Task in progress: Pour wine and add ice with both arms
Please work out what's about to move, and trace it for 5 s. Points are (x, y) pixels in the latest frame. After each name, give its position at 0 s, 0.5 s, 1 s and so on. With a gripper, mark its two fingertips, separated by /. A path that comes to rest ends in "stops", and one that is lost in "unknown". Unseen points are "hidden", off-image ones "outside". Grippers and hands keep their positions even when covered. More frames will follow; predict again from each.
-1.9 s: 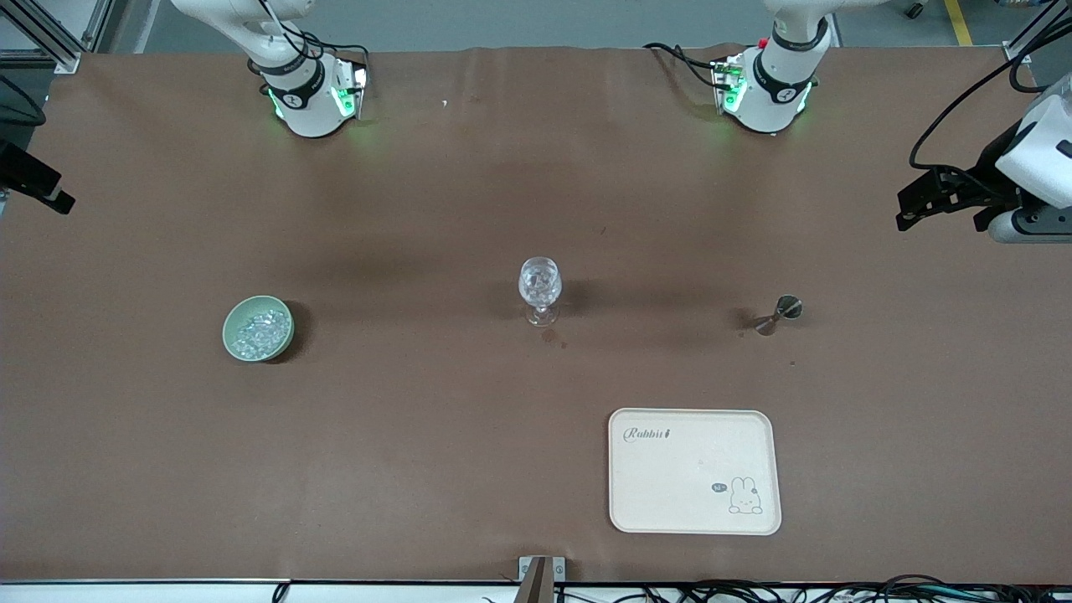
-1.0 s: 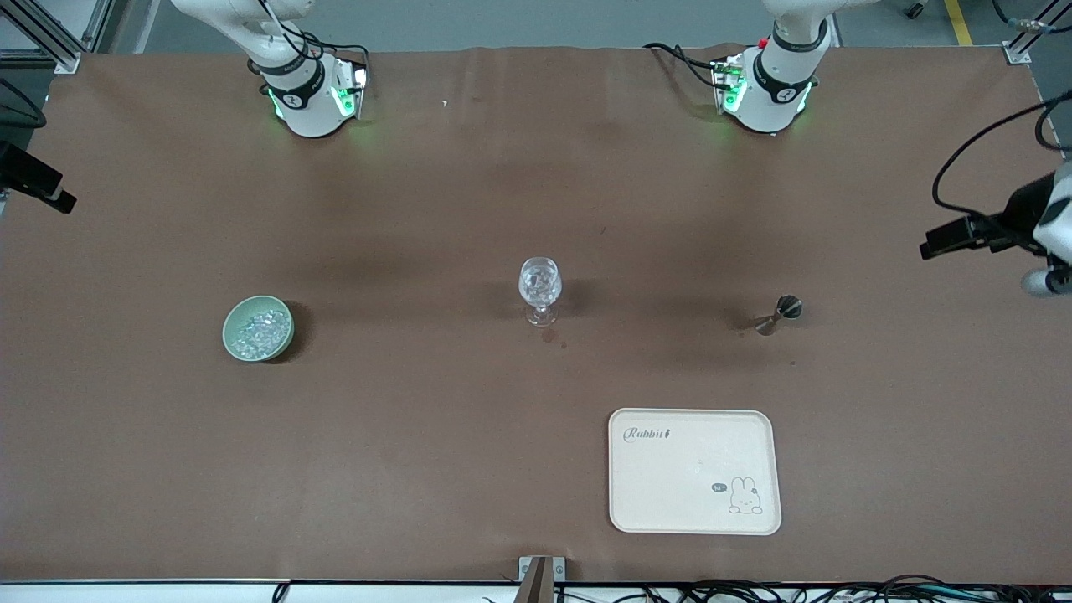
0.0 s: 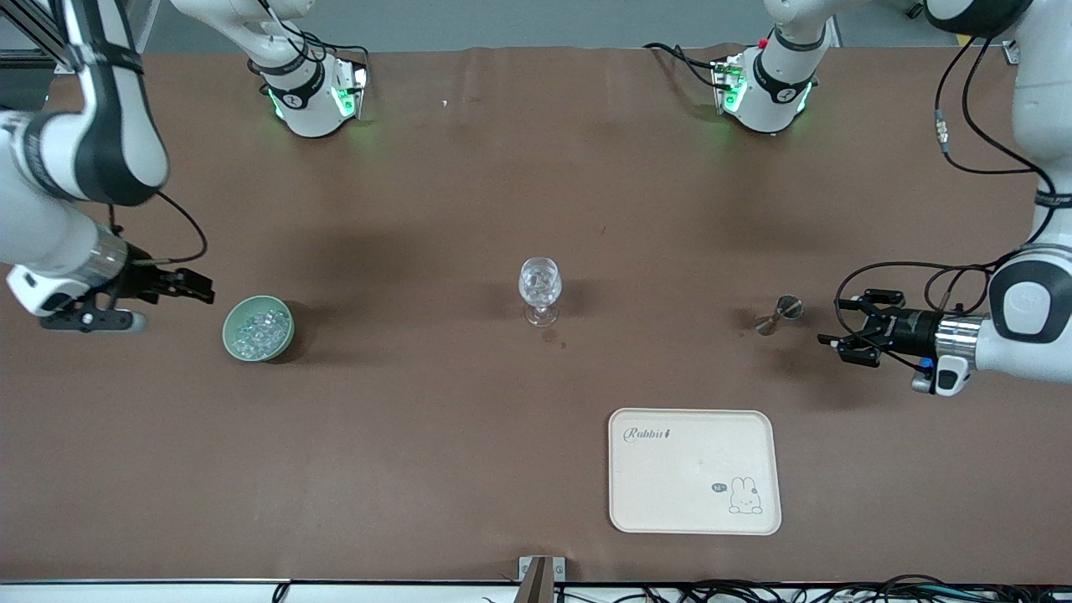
metal jigger: (781, 313) (781, 313) (781, 313) (781, 313) (776, 314) (763, 315) (703, 318) (628, 294) (574, 277) (560, 278) (562, 282)
clear ice cube: (265, 323) (265, 323) (265, 323) (265, 323) (265, 323) (265, 323) (265, 323) (260, 322) (197, 307) (100, 252) (54, 215)
robot's left gripper: (819, 337)/(834, 305) (794, 341)/(804, 309) (777, 337)/(787, 308) (769, 329)/(778, 306) (766, 325)/(773, 308) (752, 322)/(755, 313) (697, 329)/(701, 319) (626, 309)/(630, 298) (576, 288)/(580, 277) (572, 287)/(575, 276) (576, 294)/(580, 284)
robot's right gripper: (158, 299)/(209, 298) (209, 322)/(255, 319) (232, 325)/(262, 321) (241, 325)/(268, 321) (247, 324)/(272, 321) (251, 323)/(272, 320) (253, 322)/(272, 319) (256, 322)/(268, 321) (190, 319)/(205, 319) (81, 255)/(99, 256) (32, 210)/(52, 211)

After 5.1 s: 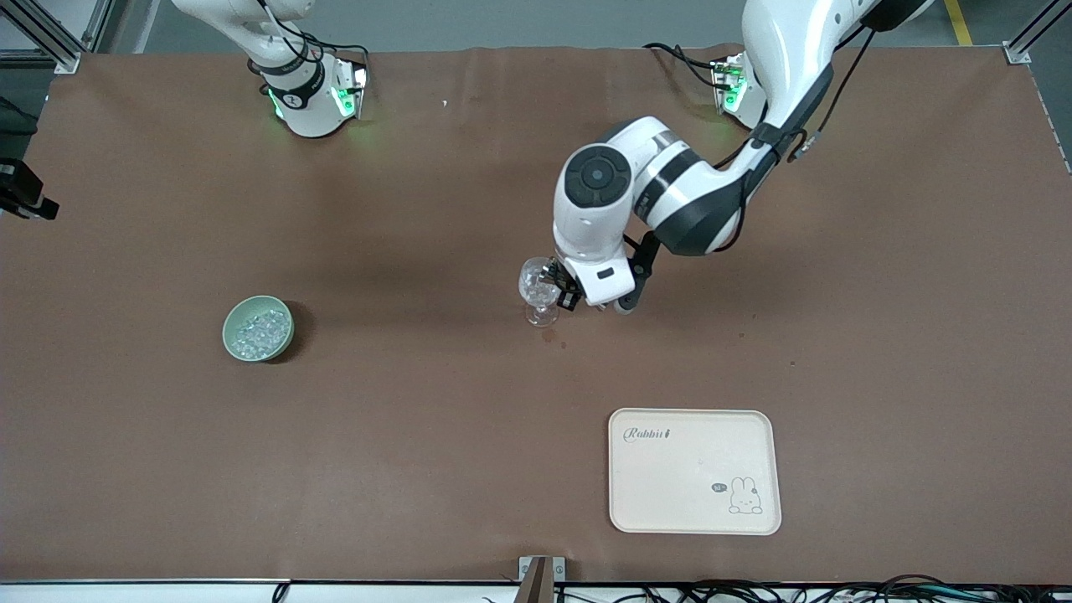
metal jigger: (563, 283) (573, 291) (581, 291) (589, 314) (597, 339) (659, 398) (704, 435) (729, 455) stops
clear ice cube: (54, 214) (58, 217) (62, 218) (103, 215) (147, 211) (332, 219) (474, 247) (546, 267) (546, 275) stops
robot's left gripper: (574, 293)/(579, 283) (574, 299)/(580, 289) (578, 296)/(585, 287) (582, 295)/(589, 286) (608, 349)/(610, 338) (668, 414)/(666, 402) (704, 452)/(700, 440) (719, 466)/(715, 455) (723, 465)/(718, 452) (758, 481)/(742, 441) (833, 453)/(843, 410)
robot's right gripper: (35, 212)/(55, 213) (40, 216)/(60, 216) (44, 216)/(64, 217) (44, 216)/(64, 217) (112, 211)/(131, 213) (327, 220)/(345, 223) (482, 243)/(498, 248) (532, 257)/(545, 263) (532, 262)/(546, 267) stops

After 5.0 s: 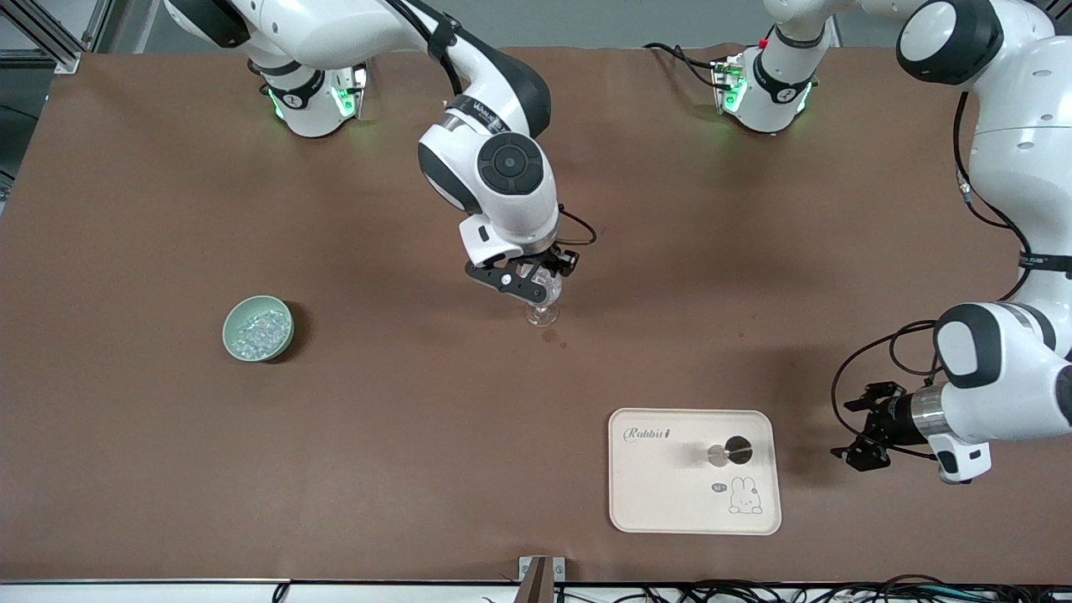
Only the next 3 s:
robot's left gripper: (834, 453)/(845, 410) (847, 422)/(891, 397) (911, 359)/(979, 344) (943, 262)/(1017, 252) (946, 201)/(1017, 193) (908, 192)/(980, 189) (898, 193)/(970, 191)
robot's right gripper: (526, 260)/(553, 270) (494, 260)/(543, 279) (278, 252)/(335, 283) (79, 232)/(149, 252) outside/(72, 210) outside/(48, 216) outside/(45, 215)

